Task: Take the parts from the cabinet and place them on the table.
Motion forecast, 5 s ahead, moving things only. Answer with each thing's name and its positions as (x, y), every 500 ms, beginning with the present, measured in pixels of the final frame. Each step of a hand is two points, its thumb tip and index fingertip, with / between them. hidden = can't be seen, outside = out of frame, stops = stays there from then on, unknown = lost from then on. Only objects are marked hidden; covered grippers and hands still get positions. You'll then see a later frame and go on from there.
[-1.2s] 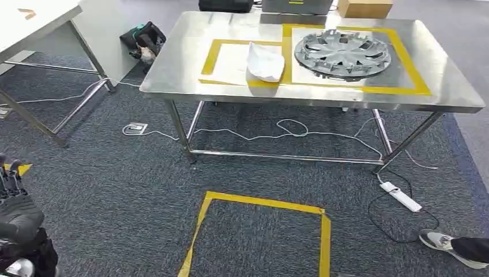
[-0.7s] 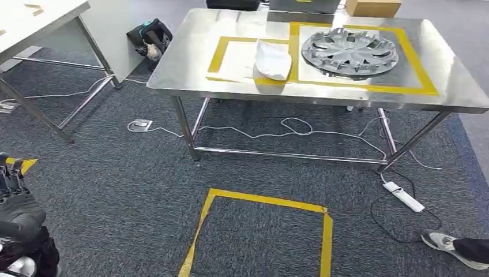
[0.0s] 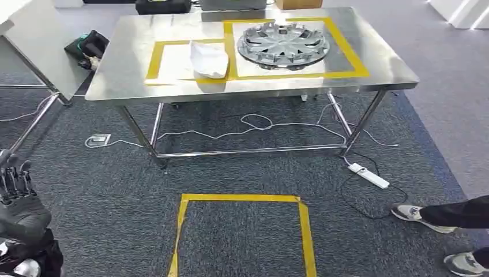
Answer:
black handheld controller: hidden hidden (457, 99) (417, 78) (364, 58) (325, 38) (261, 34) (219, 40) (178, 44) (135, 48) (99, 58)
black handheld controller: hidden hidden hidden hidden (446, 95) (423, 70) (364, 53) (330, 37) (290, 31) (246, 29) (203, 29)
left robot hand: (2, 216)/(6, 152) (9, 213)/(16, 152) (109, 194)/(96, 207) (126, 246)/(115, 255) (136, 268)/(125, 268) (141, 271)/(130, 265) outside (125, 270)/(115, 263) (121, 271)/(112, 264) (117, 273)/(108, 266) (125, 274)/(116, 268)
right robot hand: outside outside outside (336, 275)/(345, 272) (333, 272)/(343, 271) (333, 265)/(344, 266) outside (323, 262)/(335, 260) (320, 262)/(332, 260) (316, 262)/(327, 261) outside
human hand on the left: outside outside (448, 96)/(452, 101) (408, 77)/(411, 81) (356, 57)/(359, 61) (318, 37)/(321, 41) (254, 33)/(256, 36) (213, 40)/(211, 39) (174, 46)/(170, 44) (132, 50)/(127, 50) (96, 59)/(90, 61)
human hand on the right: outside outside outside outside (440, 96)/(453, 102) (417, 71)/(428, 76) (359, 54)/(370, 58) (328, 39)/(337, 40) (289, 33)/(297, 33) (246, 30)/(253, 29) (204, 30)/(210, 29)

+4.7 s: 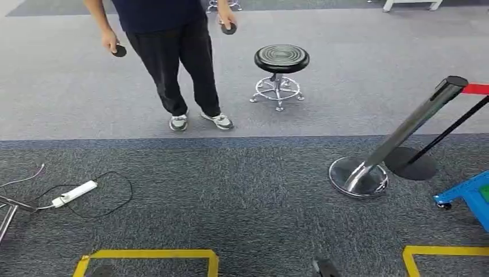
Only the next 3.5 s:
black handheld controller: (118, 50) (86, 63) hidden hidden hidden hidden hidden hidden
black handheld controller: (228, 28) (186, 30) (131, 44) (73, 57) (37, 58) hidden hidden hidden
left robot hand: (115, 273)/(106, 266) (132, 274)/(123, 269) (138, 275)/(129, 271) (140, 275)/(130, 271) (140, 273)/(130, 268) (143, 275)/(134, 271) stops
right robot hand: (314, 262)/(325, 261) outside outside (341, 268)/(351, 269) outside (338, 269)/(347, 269) outside outside
human hand on the left: (115, 52)/(110, 52) (83, 64)/(76, 67) outside outside outside outside outside outside
human hand on the right: (228, 28)/(235, 28) (188, 31)/(193, 29) (133, 46)/(139, 43) (75, 59)/(81, 56) (40, 60)/(46, 57) outside outside outside

